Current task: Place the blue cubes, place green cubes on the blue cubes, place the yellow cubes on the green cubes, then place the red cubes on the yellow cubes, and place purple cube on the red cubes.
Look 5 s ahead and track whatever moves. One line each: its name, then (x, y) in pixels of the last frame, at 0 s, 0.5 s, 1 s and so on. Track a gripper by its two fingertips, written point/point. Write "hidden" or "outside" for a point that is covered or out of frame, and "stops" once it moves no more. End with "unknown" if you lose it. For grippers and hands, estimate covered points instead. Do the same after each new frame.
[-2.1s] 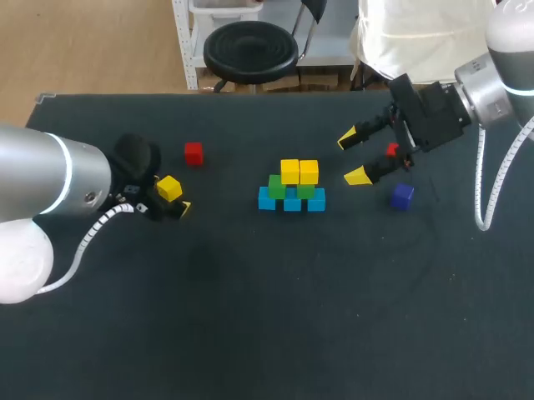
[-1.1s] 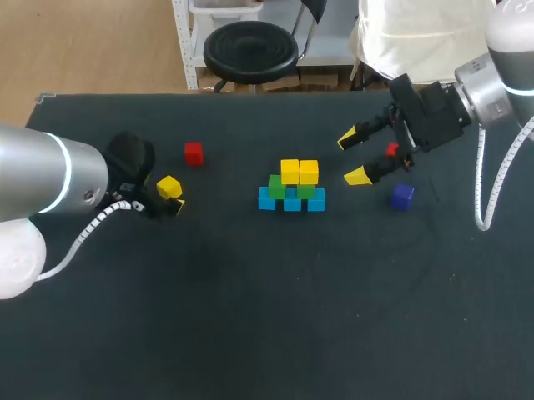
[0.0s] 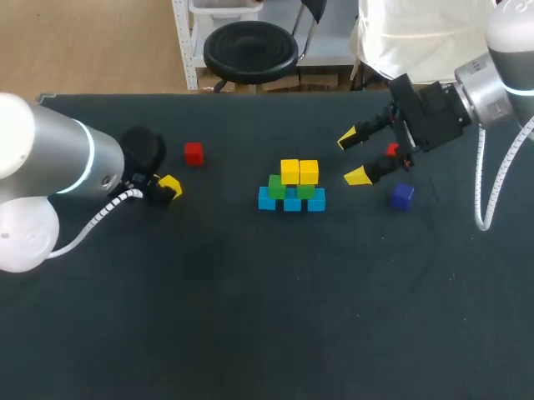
yellow cube: (169, 188) (171, 185) (190, 178) (193, 173) (196, 169) (209, 170) (223, 168) (233, 166) (242, 164) (248, 162) (254, 159)
robot's left gripper: (157, 183)/(172, 195) (161, 183)/(172, 192) (183, 173)/(191, 185) (192, 163)/(197, 176) (191, 163)/(195, 175) (205, 164)/(209, 176) (221, 161)/(224, 174) (222, 162)/(225, 174) (236, 152)/(238, 164) (246, 155)/(248, 168) (256, 152)/(258, 165)

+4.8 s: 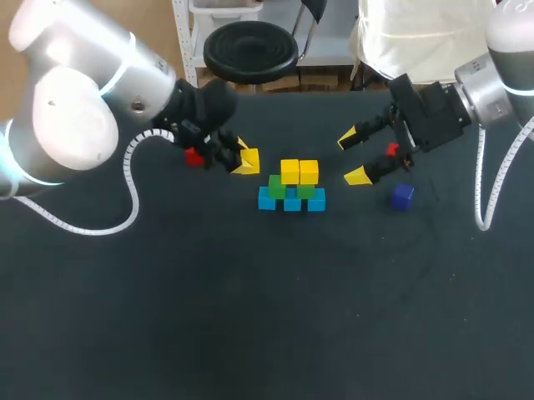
yellow cube: (249, 161) (262, 156) (261, 158) (264, 165) (267, 169) stops
robot's left gripper: (246, 155)/(248, 167) (263, 149)/(265, 162) (256, 149)/(257, 161) (262, 159)/(263, 172) (265, 161)/(266, 175) stops

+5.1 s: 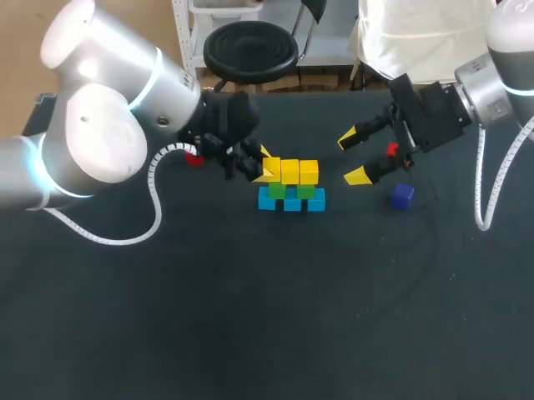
robot's left gripper: (269, 162)/(270, 176) (268, 163)/(269, 176) (267, 163)/(268, 176) (268, 164)/(269, 178) (269, 165)/(270, 178) (268, 151)/(272, 186) (257, 137)/(262, 172) (254, 136)/(258, 171) (246, 123)/(252, 160) (215, 103)/(219, 143) (211, 87)/(217, 127)

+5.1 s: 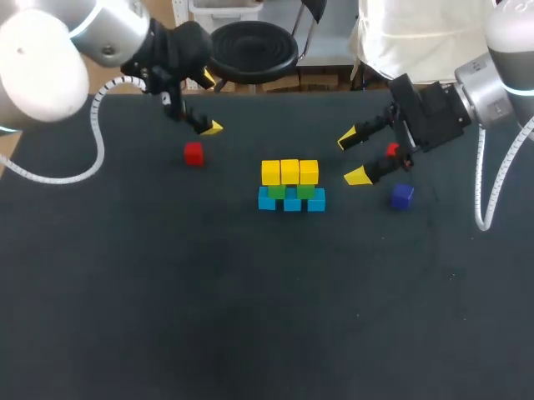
robot's left gripper: (211, 86)/(217, 127) (211, 86)/(217, 127) (202, 87)/(209, 127) (184, 99)/(183, 133) (182, 127)/(181, 158) (180, 134)/(178, 166) (189, 131)/(186, 161) (191, 134)/(188, 163) (190, 139)/(189, 164) (190, 142)/(188, 159) (190, 143)/(189, 158)

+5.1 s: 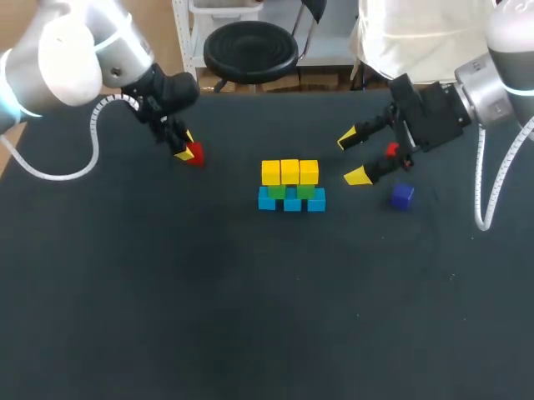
red cube: (194, 153) (196, 139) (213, 130) (229, 121) (231, 124) (229, 129) (247, 140) (263, 144) (268, 142) (272, 140) (276, 142)
robot's left gripper: (190, 145)/(189, 156) (191, 133)/(191, 143) (203, 109)/(201, 121) (223, 109)/(221, 122) (222, 111)/(219, 126) (222, 112)/(218, 127) (245, 129)/(243, 143) (260, 133)/(258, 146) (261, 132)/(259, 145) (261, 136)/(260, 148) (271, 137)/(272, 147)

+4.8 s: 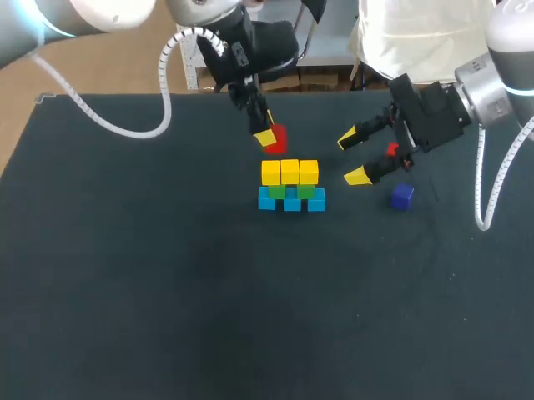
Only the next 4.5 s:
red cube: (275, 139) (278, 147) (281, 152) (284, 156) (285, 163) (282, 168) (282, 166) (282, 163) (284, 159) (283, 157)
robot's left gripper: (269, 130)/(269, 140) (272, 142)/(273, 152) (274, 137)/(274, 147) (276, 149)/(279, 159) (277, 156)/(280, 167) (275, 159)/(276, 171) (277, 158)/(278, 170) (275, 156)/(277, 167) (278, 152)/(279, 163) (276, 149)/(278, 159)

